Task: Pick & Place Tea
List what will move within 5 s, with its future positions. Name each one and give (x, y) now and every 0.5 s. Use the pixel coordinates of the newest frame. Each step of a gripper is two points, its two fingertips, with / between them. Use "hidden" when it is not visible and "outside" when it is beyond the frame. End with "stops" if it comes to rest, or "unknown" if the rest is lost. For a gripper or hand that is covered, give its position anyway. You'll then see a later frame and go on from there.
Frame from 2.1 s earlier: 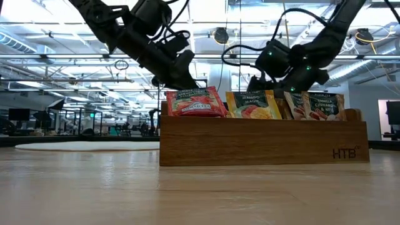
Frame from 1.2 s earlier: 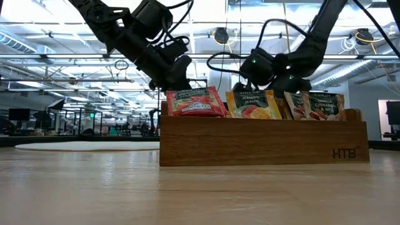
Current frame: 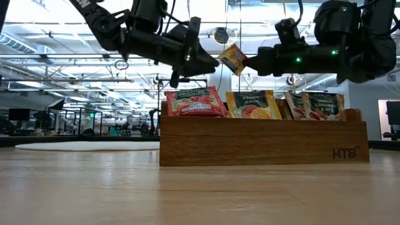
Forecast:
yellow mango tea packet: (234, 59) (235, 61) (233, 59) (231, 57) (234, 55) (236, 51) (235, 49) (225, 54) (195, 66) (169, 102) (173, 99)
robot's left gripper: (216, 69)/(219, 64) (217, 70)/(224, 58) (222, 55)/(227, 43) (221, 58)/(227, 47) (221, 61)/(227, 51) (220, 64)/(226, 55) (221, 60)/(226, 51) (220, 63)/(220, 63) (186, 63)/(186, 63) (164, 98)/(164, 98) (170, 94)/(170, 94)
robot's right gripper: (242, 62)/(242, 62) (242, 65)/(242, 65) (243, 63)/(243, 63) (239, 56)/(239, 56) (244, 56)/(244, 56) (247, 51)/(247, 51) (244, 49)/(244, 49) (241, 52)/(241, 52) (232, 68)/(232, 68) (205, 66)/(204, 69) (194, 83)/(193, 88)

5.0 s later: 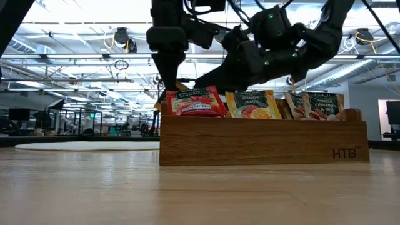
yellow mango tea packet: (173, 99) (176, 99) (185, 91) (231, 61) (272, 65) (254, 103) (258, 104) (261, 105) (264, 106) stops
robot's left gripper: (170, 94)/(170, 94) (176, 93)/(176, 93) (178, 93)/(178, 93) (211, 21)/(211, 21) (216, 23)/(216, 23) (220, 15)/(220, 14) (219, 18)/(220, 16) (219, 19)/(219, 17) (202, 6)/(202, 4) (120, 42)/(119, 41) (101, 51)/(99, 50)
robot's right gripper: (194, 83)/(193, 88) (183, 94)/(182, 97) (183, 96)/(183, 96) (233, 47)/(233, 47) (267, 65)/(267, 65) (255, 102)/(255, 102) (258, 109)/(258, 109) (253, 77)/(251, 80) (281, 3)/(276, 12) (313, 50)/(311, 53) (325, 52)/(323, 54)

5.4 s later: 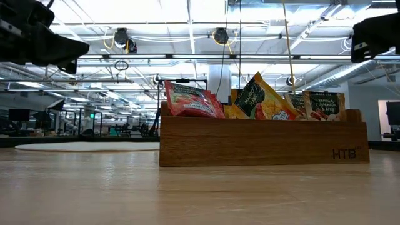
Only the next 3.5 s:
robot's right gripper: (361, 39)/(357, 41) outside (373, 37)/(370, 37) stops

